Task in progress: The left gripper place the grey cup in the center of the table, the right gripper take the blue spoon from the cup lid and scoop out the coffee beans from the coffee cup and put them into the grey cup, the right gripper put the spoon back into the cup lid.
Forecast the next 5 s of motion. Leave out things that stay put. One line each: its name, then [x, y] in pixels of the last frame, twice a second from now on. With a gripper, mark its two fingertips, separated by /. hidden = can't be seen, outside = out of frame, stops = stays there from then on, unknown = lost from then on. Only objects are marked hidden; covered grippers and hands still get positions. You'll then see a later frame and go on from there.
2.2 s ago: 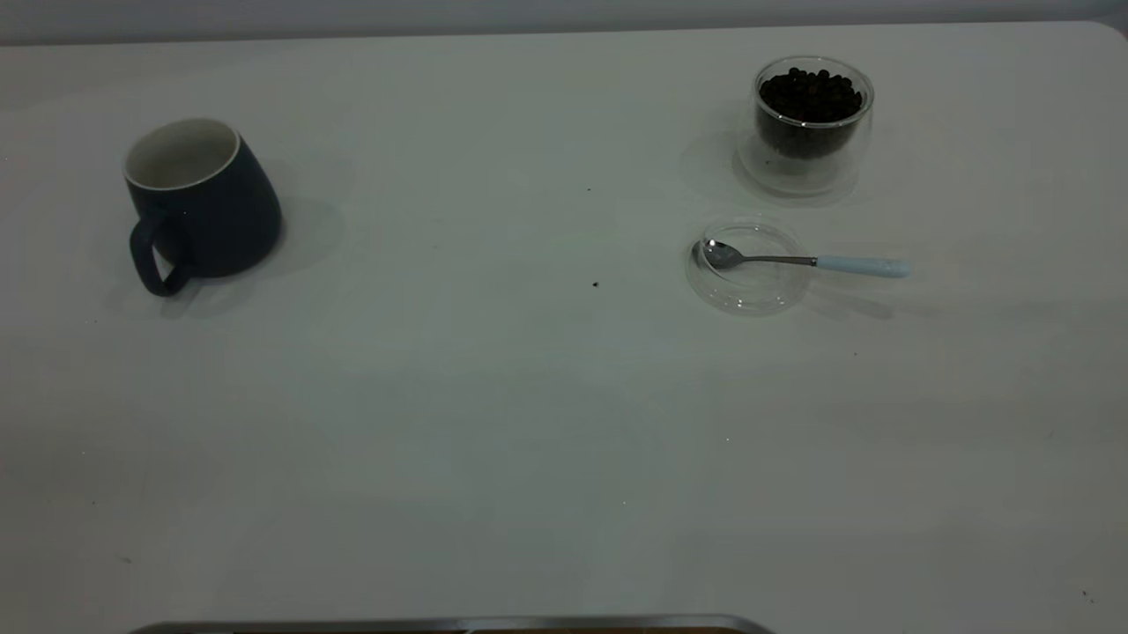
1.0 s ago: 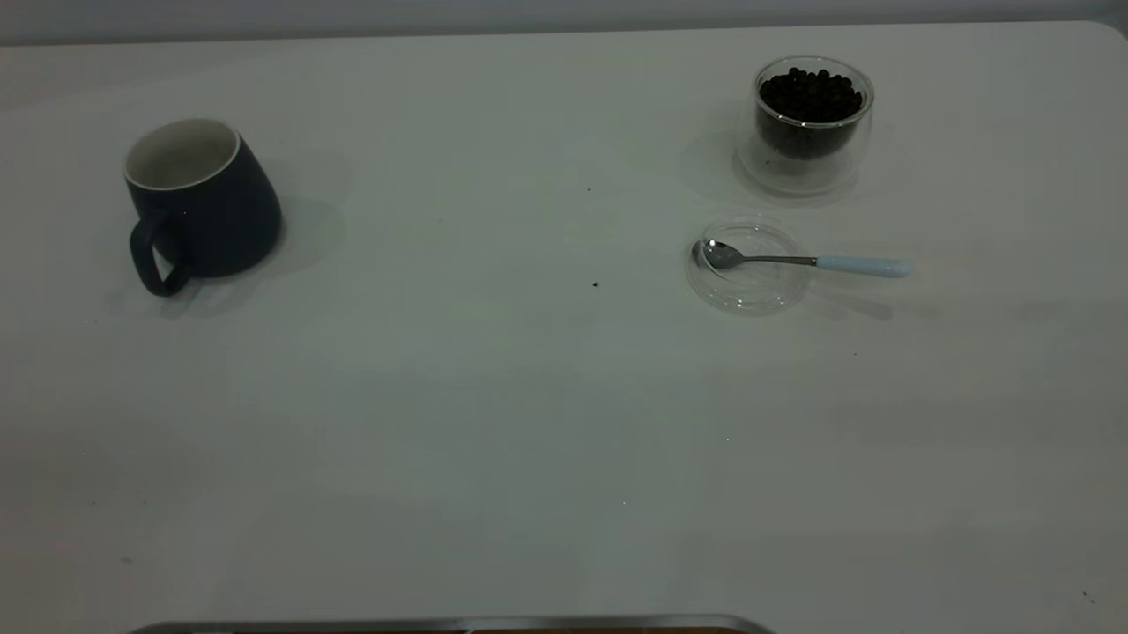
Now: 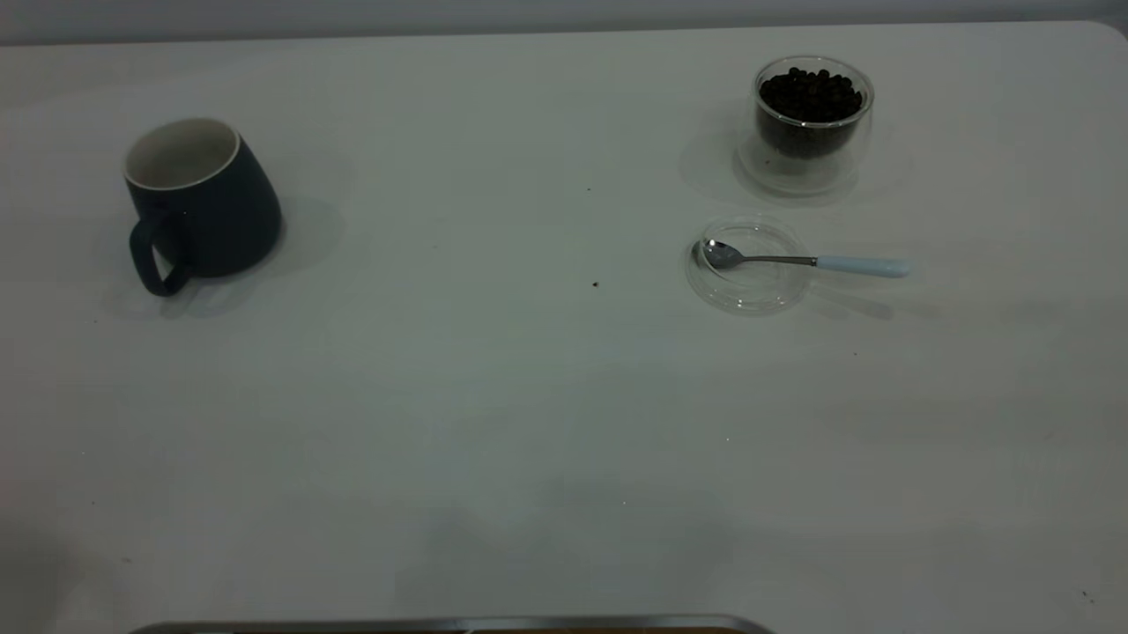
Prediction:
dark grey mug: [204, 202] [204, 202] [204, 202] [204, 202] [241, 199] [406, 191] [494, 191] [504, 192] stops
robot's left gripper: outside outside outside [8, 114]/[18, 178] [141, 154]/[146, 216] [332, 133]/[334, 198] [410, 85]/[420, 155] outside outside outside outside

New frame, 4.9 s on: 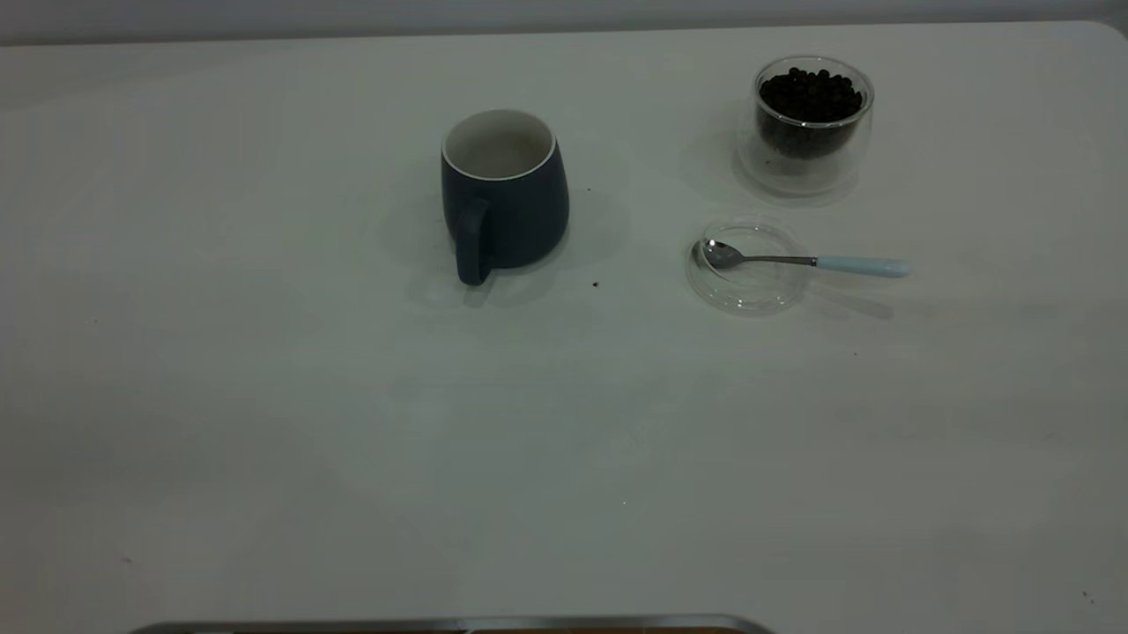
robot's right gripper: outside outside outside outside outside outside outside outside [966, 78]/[1049, 161] [896, 158]/[952, 237] [867, 234]/[914, 308]

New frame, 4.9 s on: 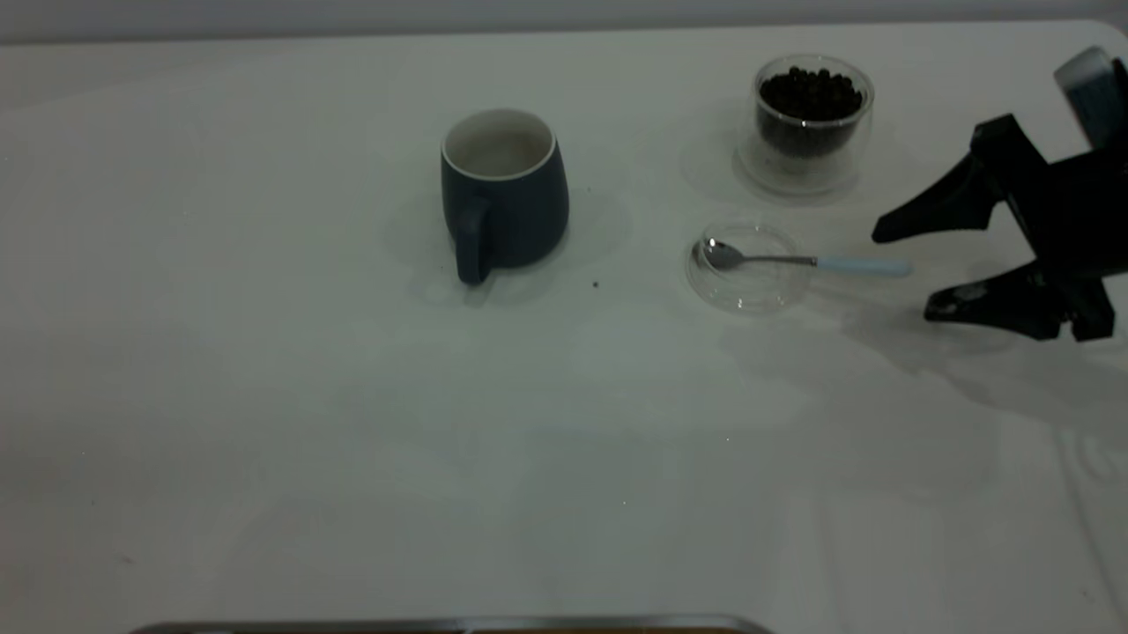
blue-handled spoon: [804, 261] [804, 261] [804, 261] [795, 249] [814, 216] [856, 91] [894, 54] [904, 67] [884, 77] stops
robot's right gripper: [874, 233]/[923, 308] [843, 234]/[882, 305] [838, 242]/[863, 287] [840, 246]/[848, 263] [865, 226]/[871, 236] [907, 92]/[914, 102] [972, 41]/[982, 46] [956, 42]/[967, 44] [904, 71]/[915, 75] [938, 78]/[946, 86] [933, 68]/[939, 79]

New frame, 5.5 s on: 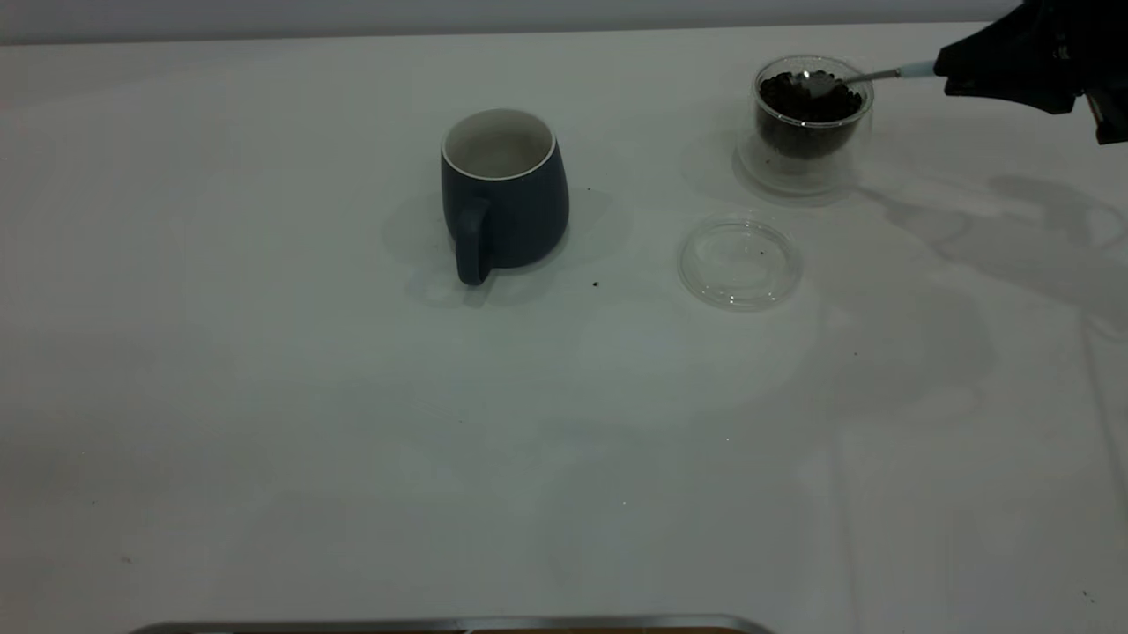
blue-handled spoon: [888, 74] [890, 88] [874, 98] [899, 67] [791, 71] [678, 77] [616, 81] [595, 84] [698, 139] [806, 197] [832, 228]
robot's right gripper: [938, 73]/[944, 84] [938, 84]/[943, 95] [920, 99]/[925, 112] [955, 68]/[958, 82] [945, 46]/[946, 61] [759, 62]/[762, 77] [660, 98]/[666, 111] [654, 85]/[660, 85] [715, 29]/[719, 38] [916, 169]/[922, 181] [888, 237]/[893, 249]

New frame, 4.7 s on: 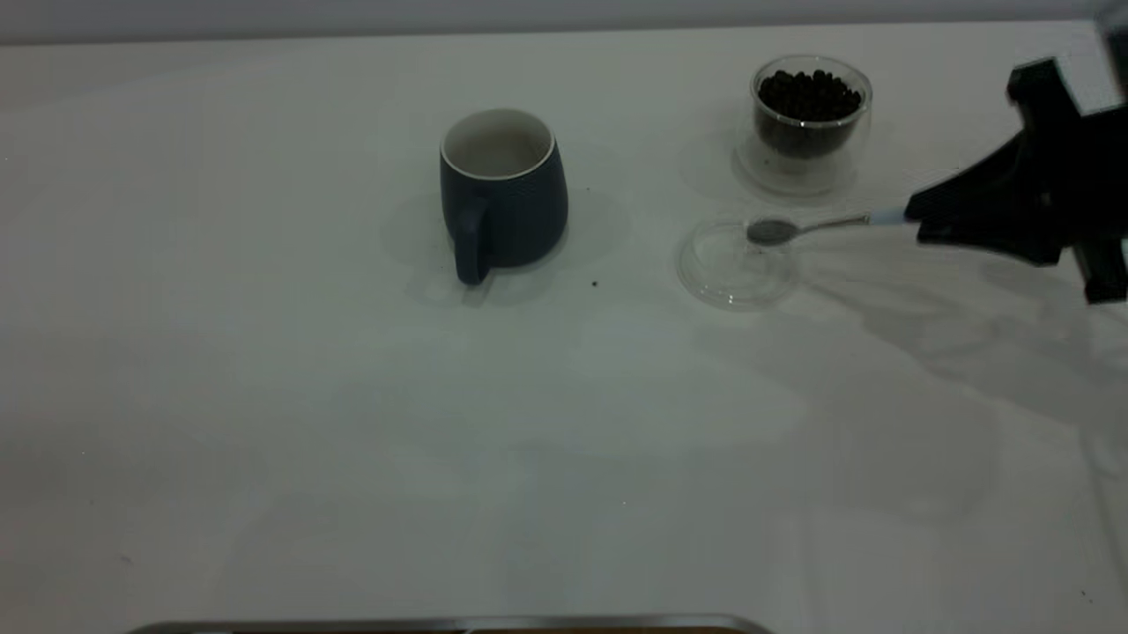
blue-handled spoon: [853, 222] [817, 233] [795, 247] [795, 254] [786, 260] [777, 267] stops
robot's right gripper: [908, 215]/[914, 228] [873, 235]/[878, 246] [847, 248]/[851, 259] [845, 248]/[853, 267] [827, 205]/[846, 265] [799, 243]/[826, 297] [820, 254]/[853, 309] [1015, 140]/[1057, 207] outside outside outside

